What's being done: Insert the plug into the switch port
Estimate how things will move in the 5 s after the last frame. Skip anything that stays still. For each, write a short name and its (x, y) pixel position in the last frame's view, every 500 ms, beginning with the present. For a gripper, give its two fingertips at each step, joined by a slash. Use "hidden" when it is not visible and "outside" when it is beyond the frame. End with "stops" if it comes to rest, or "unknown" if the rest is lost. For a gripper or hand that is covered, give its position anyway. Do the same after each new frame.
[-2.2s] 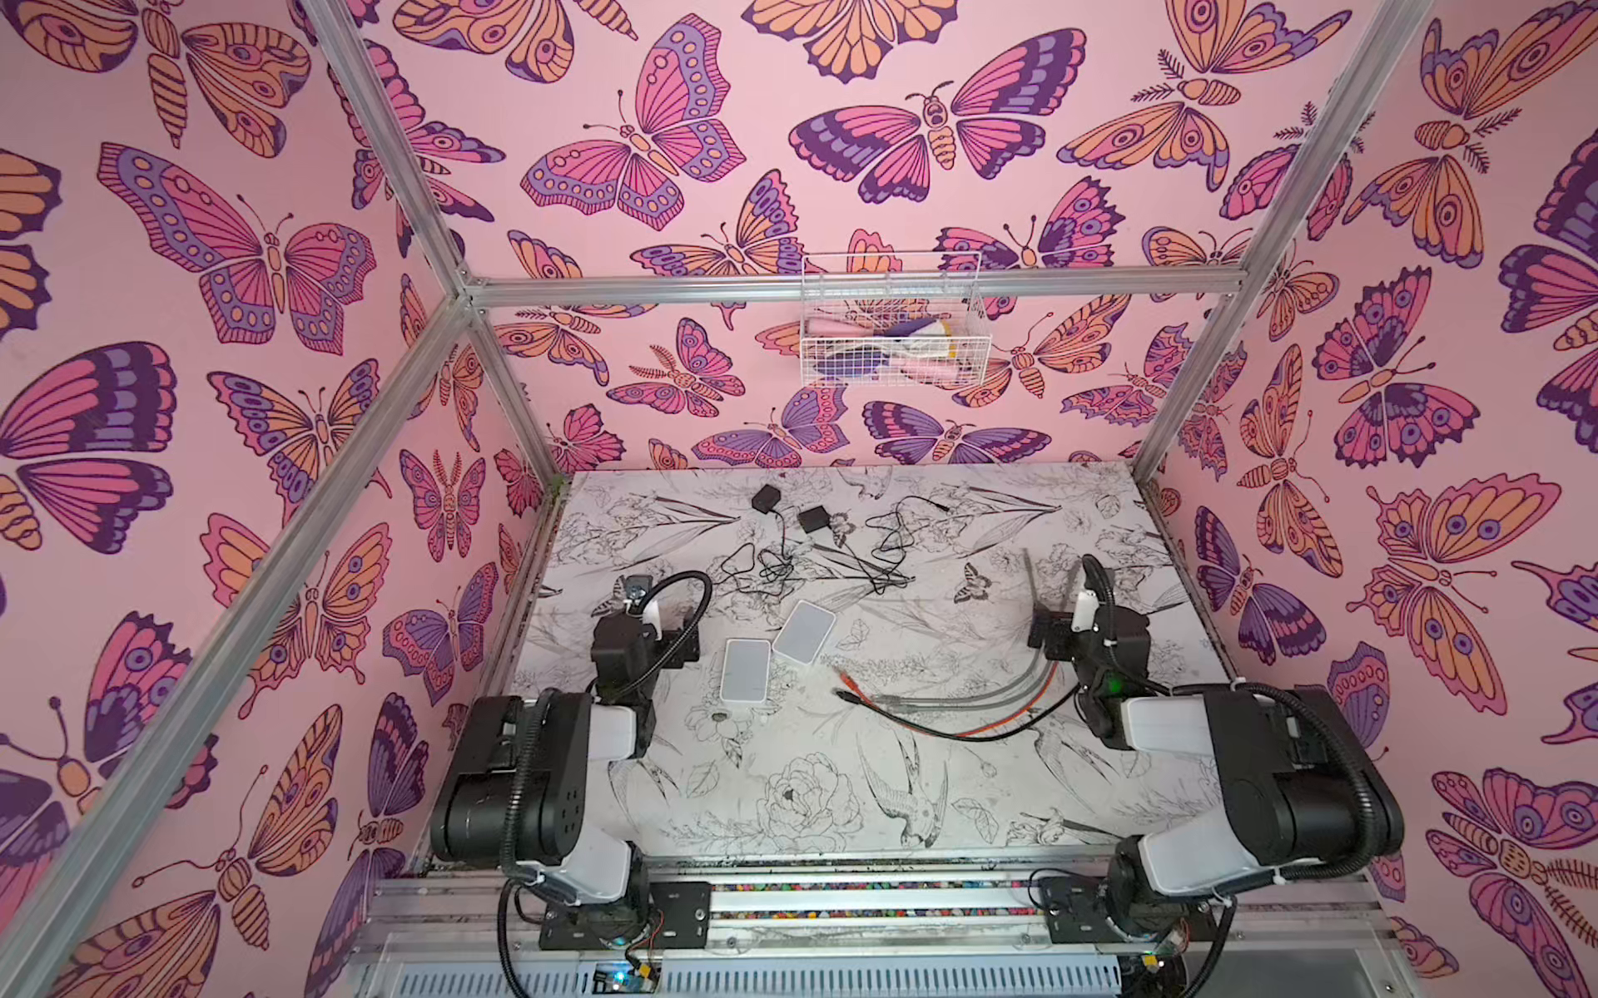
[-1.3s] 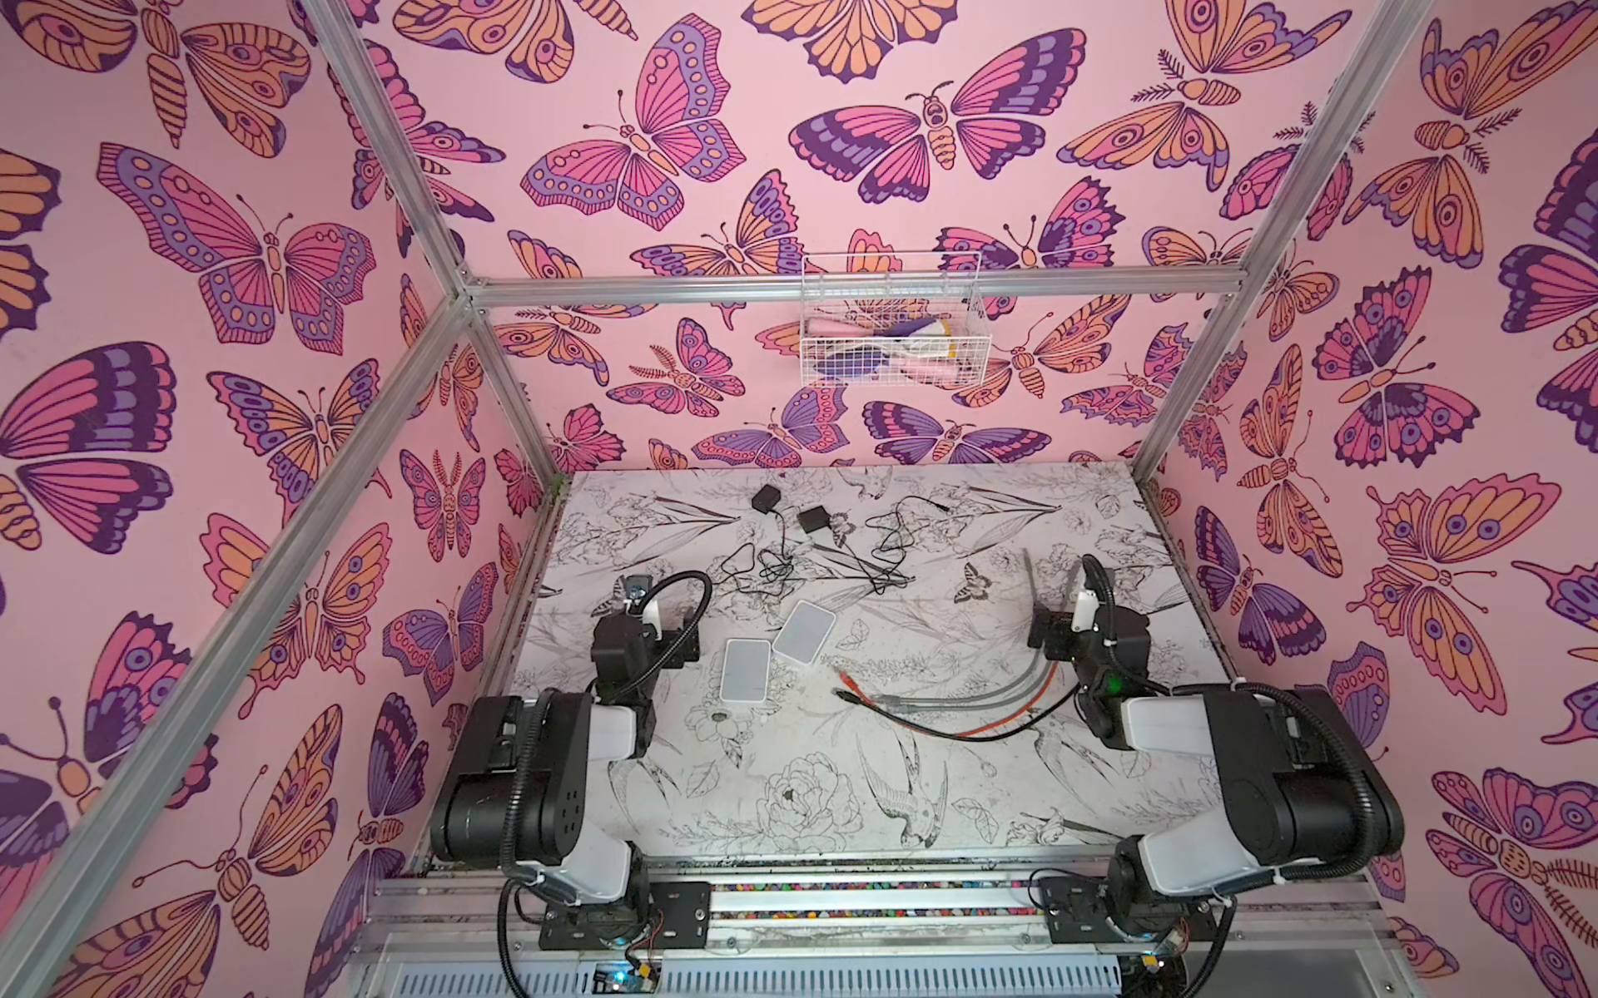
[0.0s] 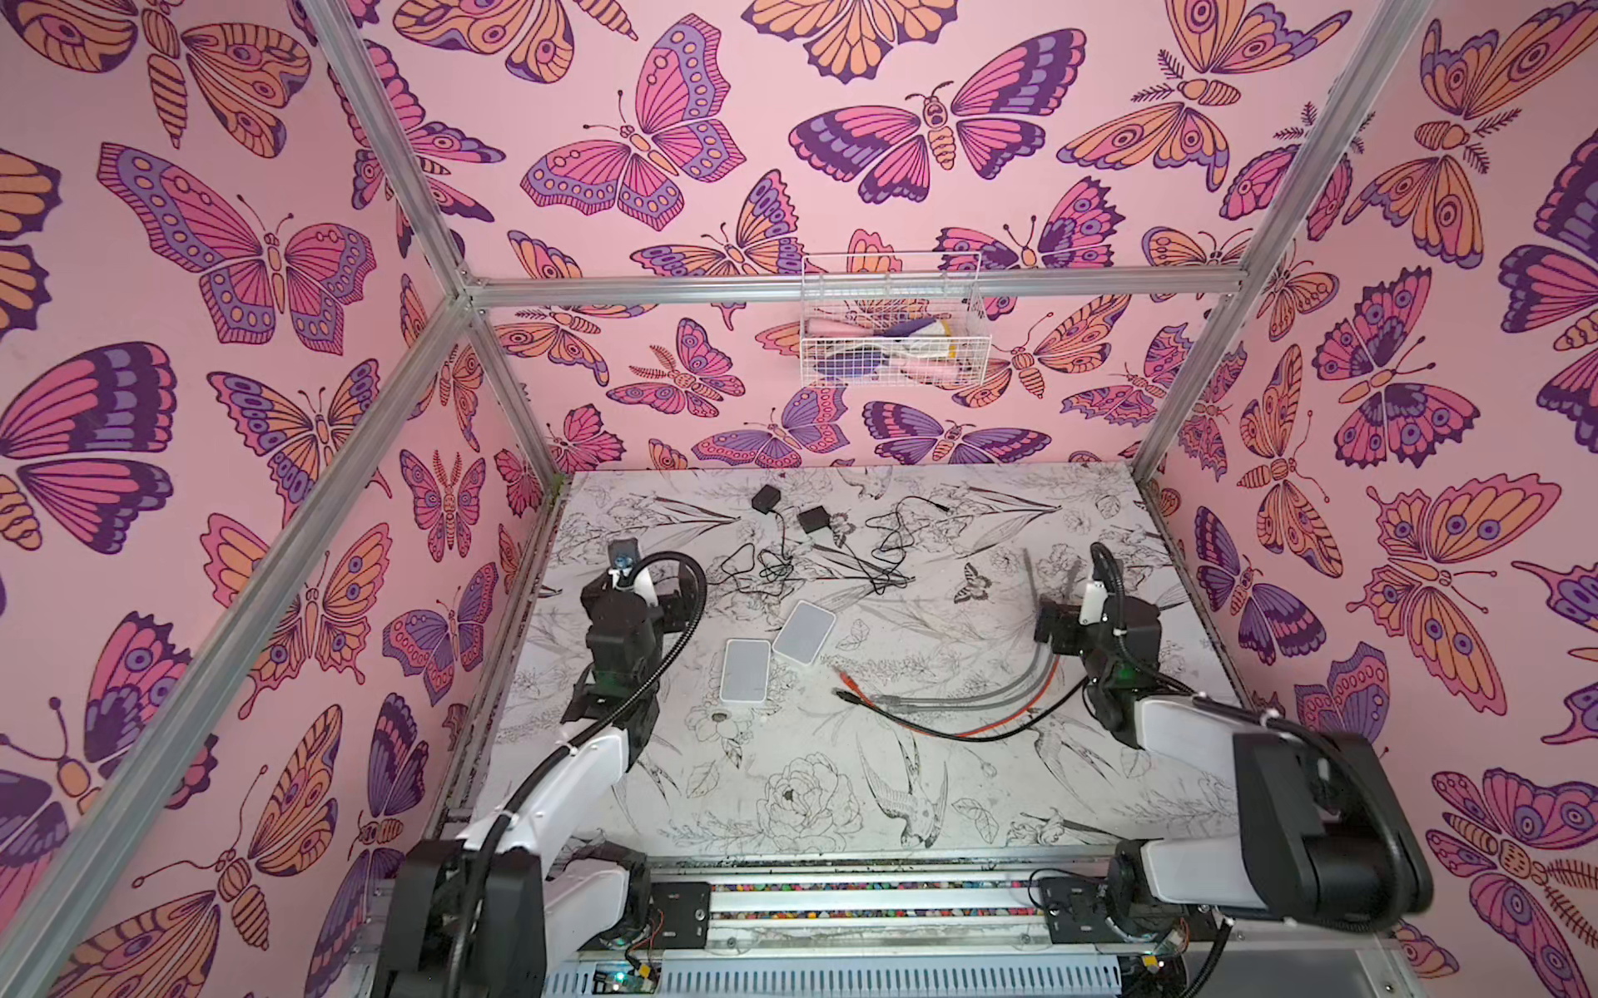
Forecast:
black plug on thin power cable: (684, 586) (684, 586) (684, 586) (684, 586) (684, 586) (675, 585) (663, 583) (662, 587) (688, 614) (714, 641) (717, 649)
robot's left gripper: (615, 573)/(683, 566) (678, 584)/(734, 578) (650, 577)/(693, 564) (663, 565)/(704, 554) (667, 578)/(707, 567) (682, 601)/(721, 589) (688, 571)/(725, 558) (678, 567)/(713, 554) (676, 579)/(712, 568) (740, 627)/(777, 616) (721, 613)/(757, 602)
robot's right gripper: (1042, 601)/(1105, 605) (1015, 561)/(1063, 573) (965, 612)/(1006, 611) (932, 640)/(968, 631) (932, 645)/(968, 638) (935, 646)/(971, 639) (937, 649)/(973, 642) (940, 650)/(976, 643) (946, 659)/(982, 652) (946, 664)/(981, 657) (927, 677)/(962, 670)

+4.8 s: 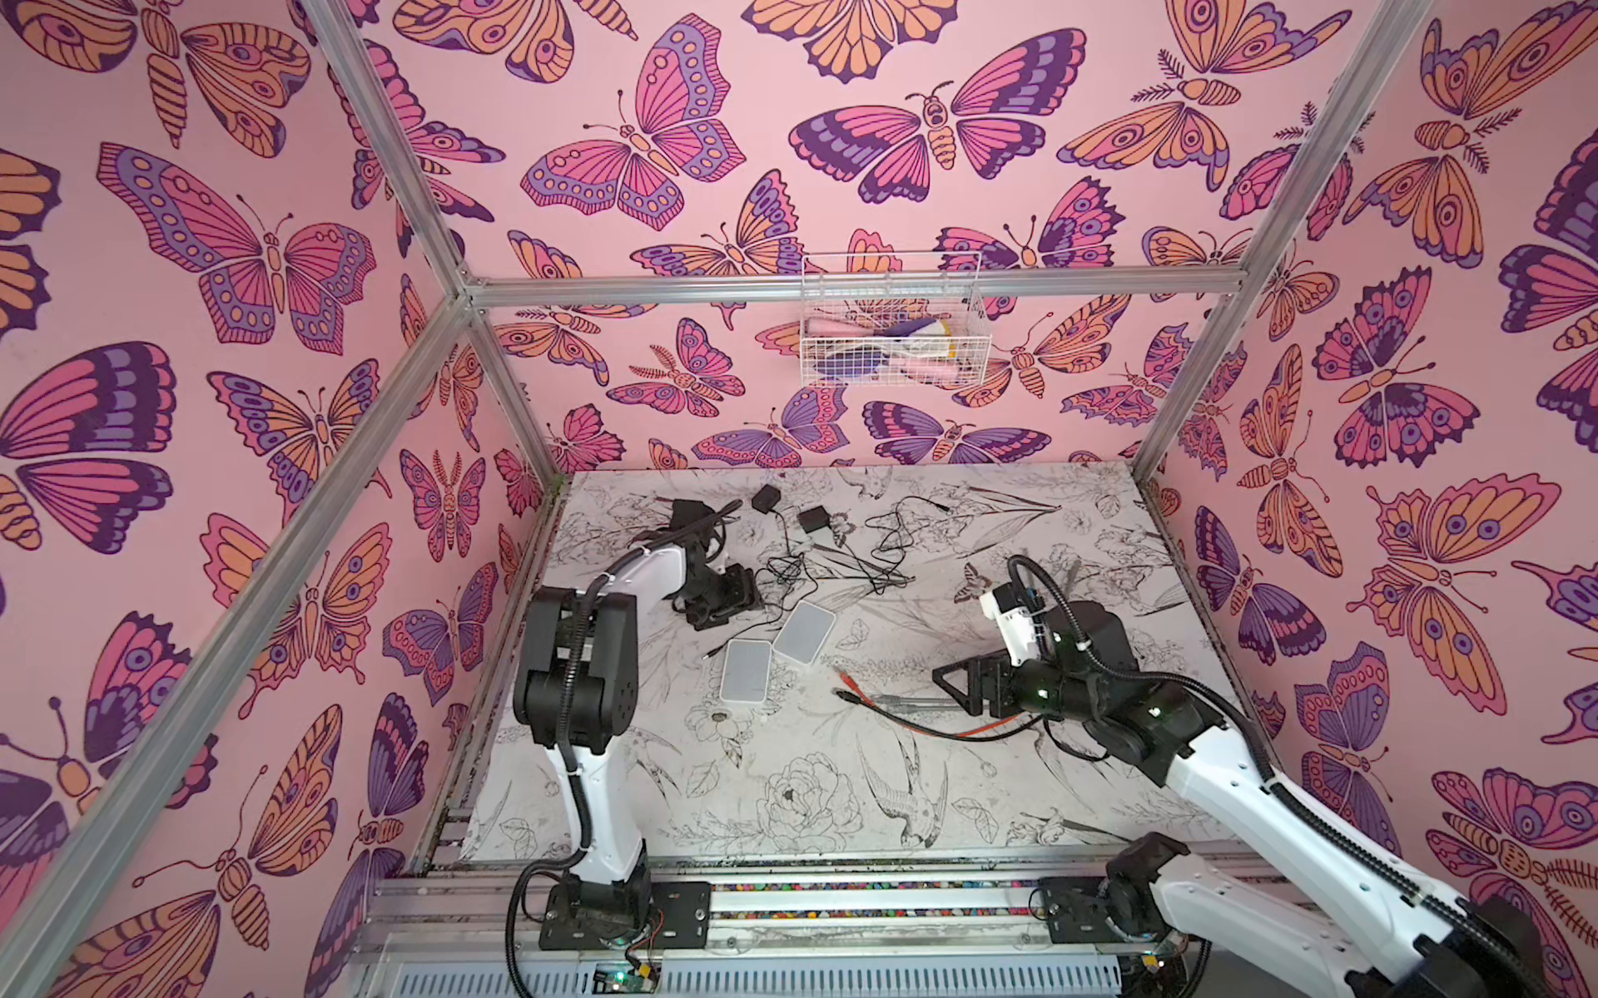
black plug on thin power cable: (717, 649) (717, 649) (717, 649) (719, 656) (742, 601) (777, 620) (804, 654) (804, 654) (805, 656) (810, 667) (831, 656)
robot's left gripper: (733, 621)/(768, 607) (736, 620)/(773, 619) (737, 630)/(767, 634) (738, 632)/(745, 634) (748, 570)/(749, 570) (783, 605)/(784, 605) (800, 618)/(802, 618) (803, 622)/(804, 622) (804, 622)/(805, 622) (800, 630)/(809, 629) (744, 636)/(788, 629)
robot's right gripper: (935, 674)/(970, 666) (921, 678)/(956, 670) (923, 676)/(958, 667) (925, 674)/(961, 665) (927, 673)/(962, 663) (888, 693)/(911, 677) (837, 676)/(854, 666) (802, 668)/(815, 659) (801, 666)/(806, 662) (800, 668)/(802, 667) (826, 646)/(828, 645)

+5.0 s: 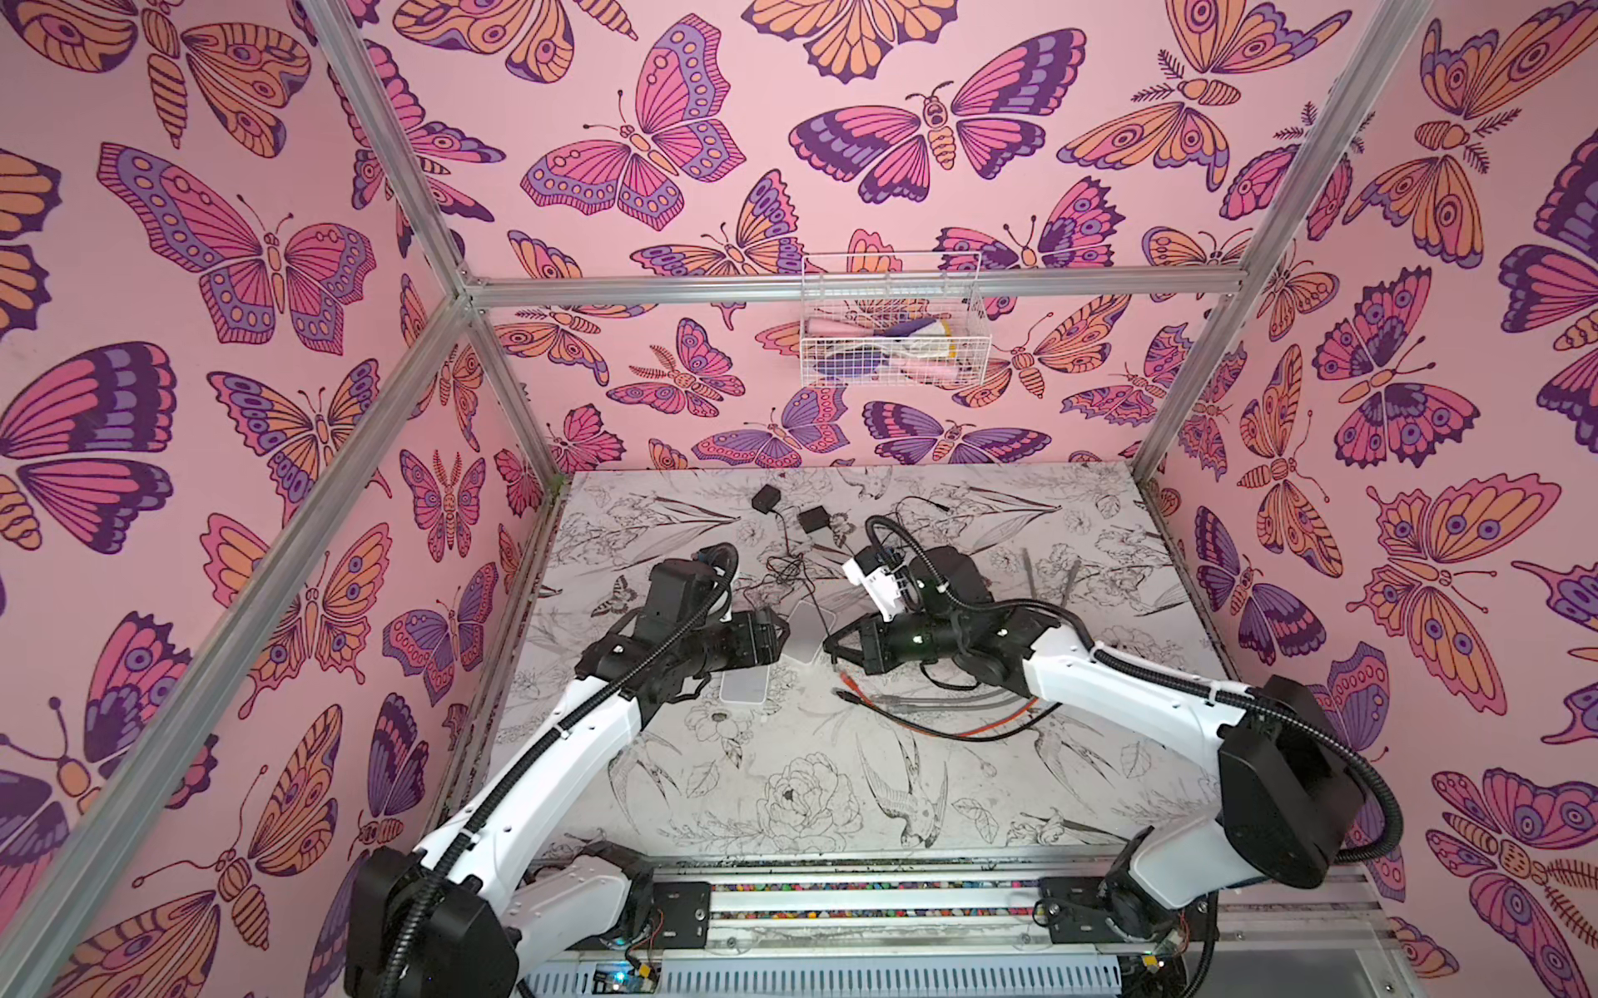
white network switch: (744, 669) (744, 669) (744, 669) (744, 669) (769, 637) (822, 689) (849, 728) (863, 746) stops
black plug on thin power cable: (831, 656) (911, 609) (904, 614) (909, 614) (923, 614) (938, 644) (928, 651) (909, 657) (891, 683) (877, 704) (861, 706)
robot's left gripper: (744, 636)/(788, 629) (707, 669)/(767, 666) (713, 673)/(770, 672) (730, 678)/(772, 680) (737, 628)/(782, 634) (808, 686)/(843, 719) (841, 732)/(863, 784) stops
robot's right gripper: (826, 646)/(828, 645) (910, 596)/(913, 597) (903, 603)/(905, 604) (906, 601)/(908, 602) (923, 595)/(925, 595) (936, 633)/(938, 633) (943, 643)/(944, 643) (903, 643)/(904, 642) (886, 687)/(886, 684) (879, 701)/(879, 698) (861, 700)/(861, 697)

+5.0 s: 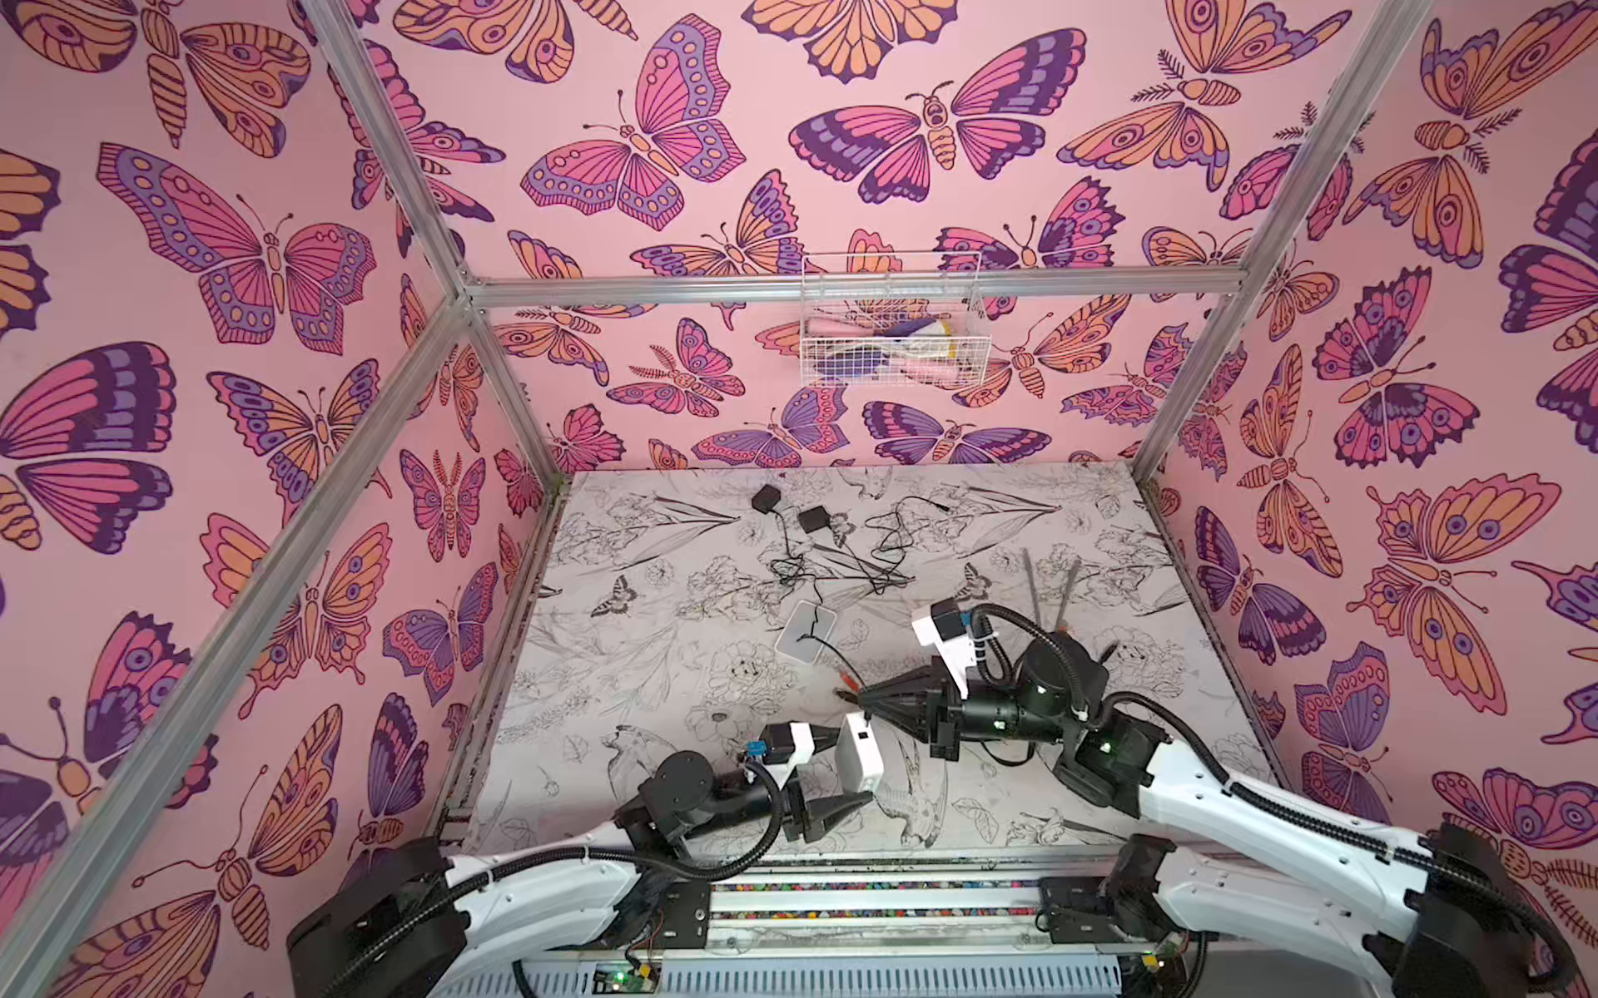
black plug on thin power cable: (861, 706) (856, 711) (859, 711) (858, 712) (855, 719) (851, 726) stops
robot's right gripper: (861, 700)/(861, 697) (856, 706)/(856, 703) (857, 708)/(857, 705) (858, 705)/(859, 702) (853, 714)/(854, 710) (849, 722)/(850, 719) stops

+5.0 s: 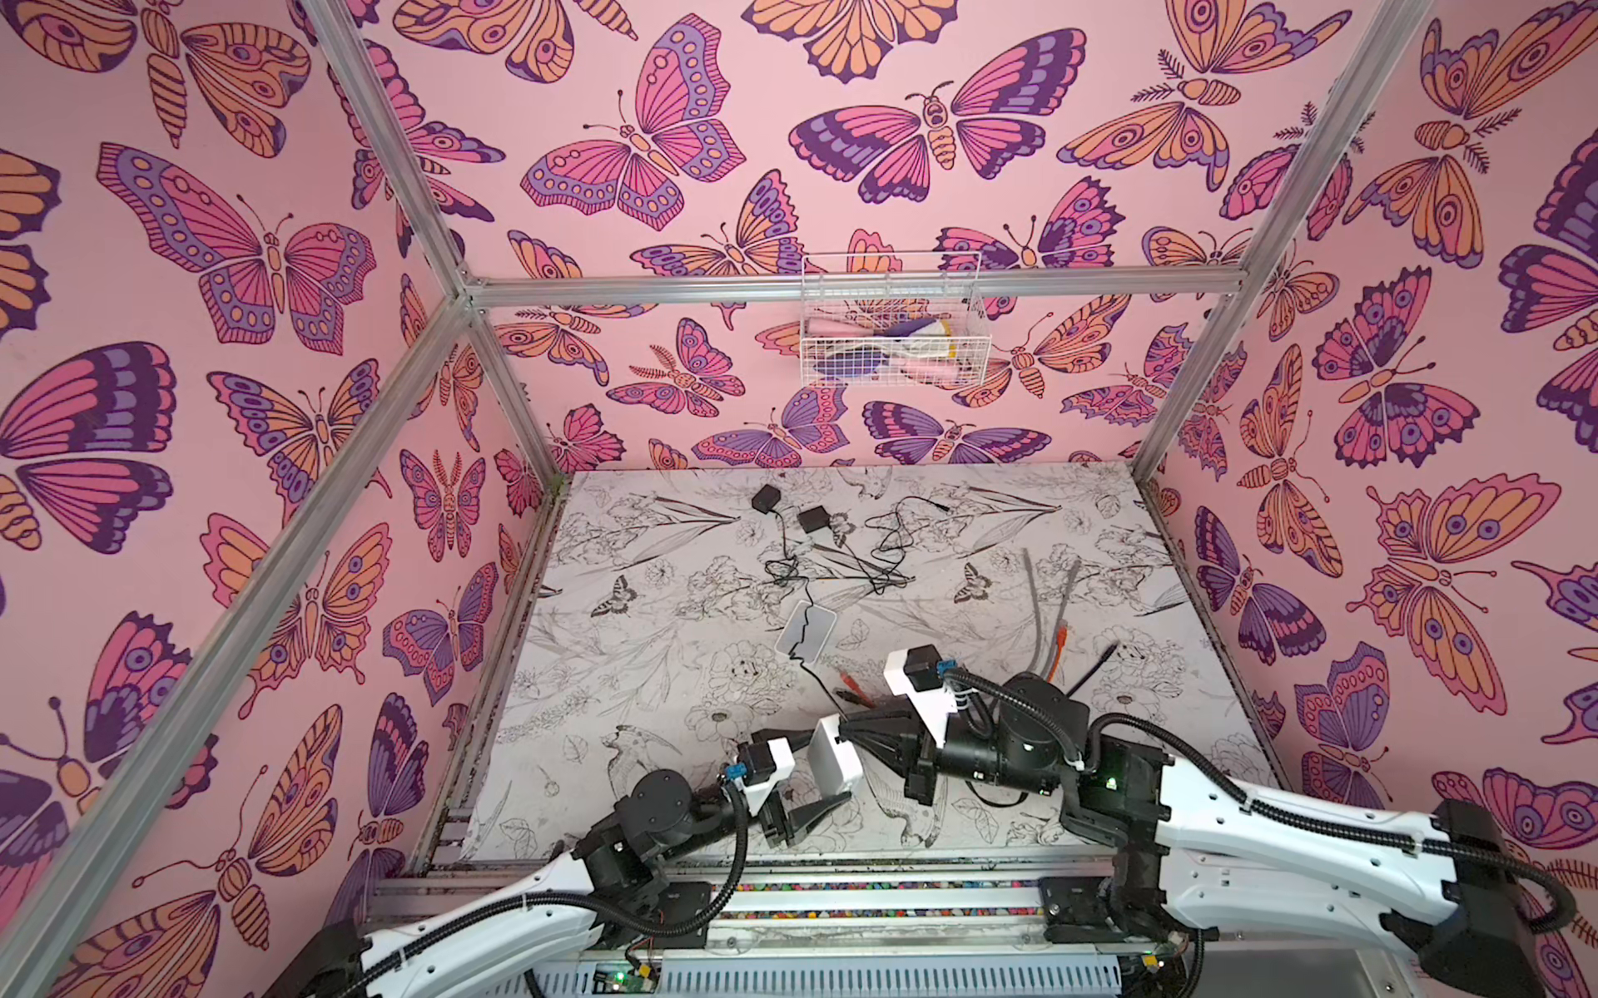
white network switch: (834, 758) (829, 763) (819, 761) (816, 761) (814, 758) (807, 749) stops
black plug on thin power cable: (842, 731) (836, 731) (831, 726) (831, 726) (834, 727) (841, 728) (838, 724) (824, 718) (815, 712) stops
robot's left gripper: (824, 731)/(847, 786) (822, 735)/(846, 788) (815, 732)/(840, 785) (814, 733)/(838, 786) (811, 730)/(836, 783) (807, 719)/(835, 773) (799, 705)/(831, 756) stops
robot's right gripper: (840, 728)/(842, 724) (834, 732)/(836, 728) (829, 725)/(831, 721) (827, 725)/(829, 721) (828, 728)/(830, 724) (839, 729)/(840, 724) (840, 729)/(842, 724) (820, 718)/(822, 714) stops

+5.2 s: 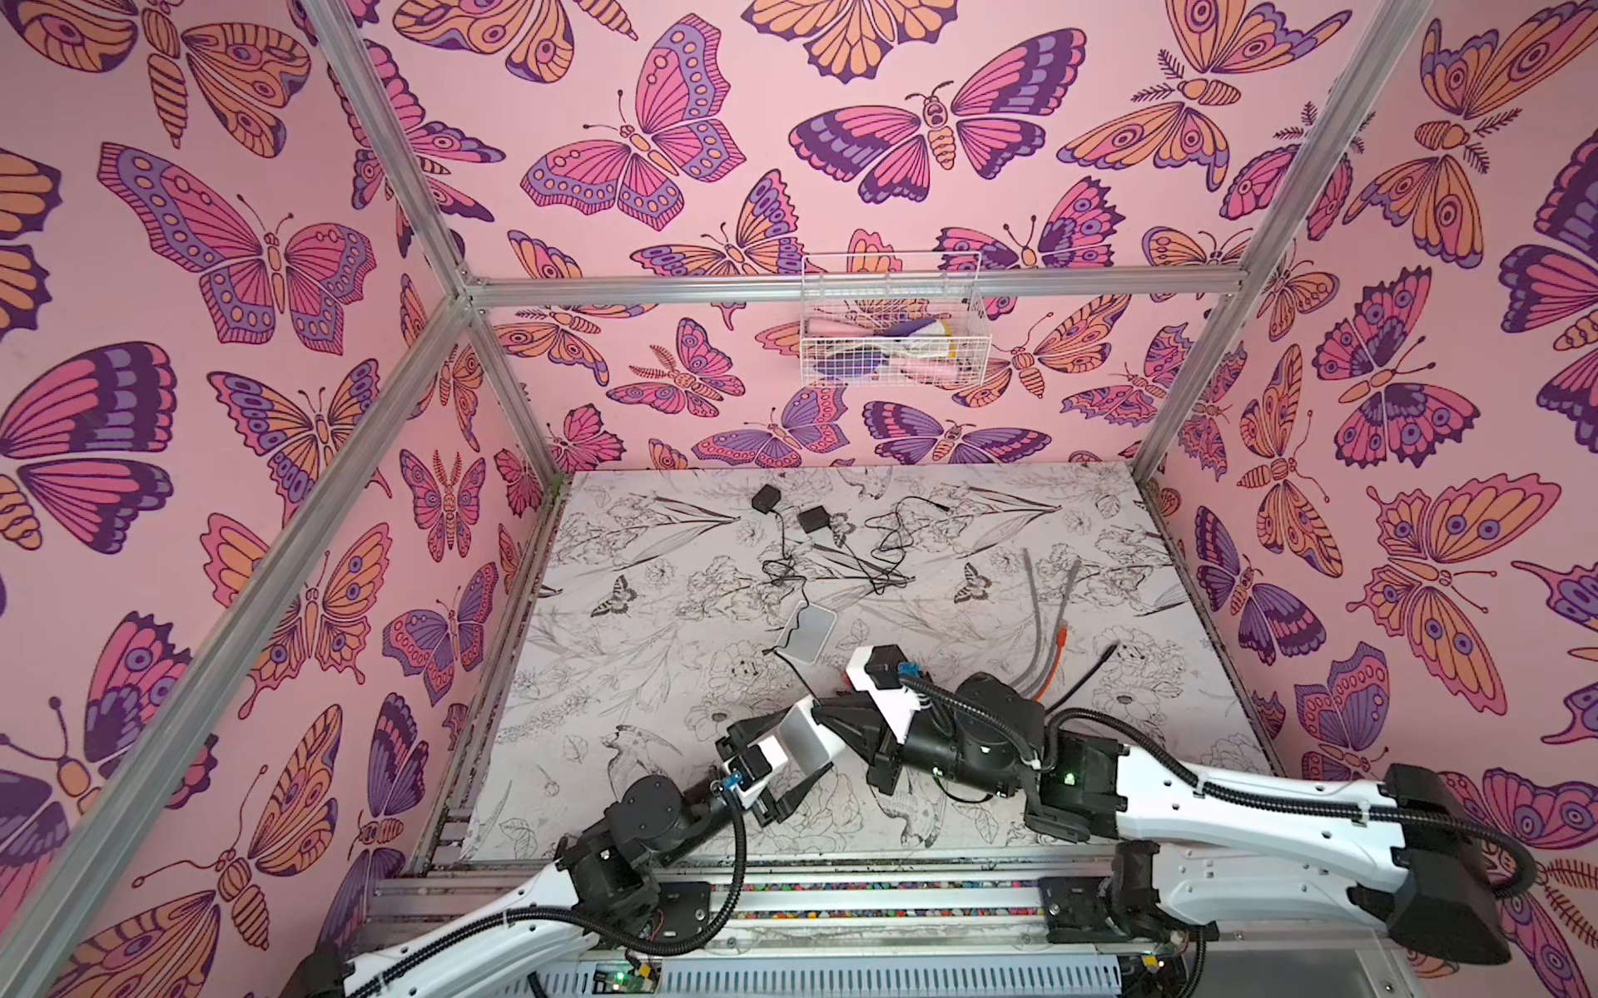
white network switch: (799, 746) (796, 745) (791, 745) (788, 745) (785, 744) (782, 742) (779, 741) (778, 740) (776, 729) (766, 712) (747, 709)
black plug on thin power cable: (814, 709) (809, 707) (805, 703) (802, 700) (797, 699) (794, 696) (791, 694) (791, 692) (784, 684) (767, 672) (742, 661)
robot's left gripper: (796, 708)/(828, 757) (793, 710)/(825, 757) (789, 712)/(822, 758) (784, 712)/(818, 757) (779, 714)/(813, 758) (774, 714)/(809, 756) (769, 712)/(805, 752) (766, 710)/(803, 749) (768, 702)/(806, 742) (758, 691)/(800, 720) (728, 718)/(773, 723)
robot's right gripper: (813, 711)/(816, 707) (806, 707)/(809, 703) (804, 707)/(806, 704) (799, 705)/(801, 702) (796, 706)/(799, 703) (793, 706)/(795, 703) (789, 703)/(791, 700) (785, 701)/(788, 698) (790, 709)/(801, 694) (838, 734)/(854, 693) (880, 692)/(907, 666)

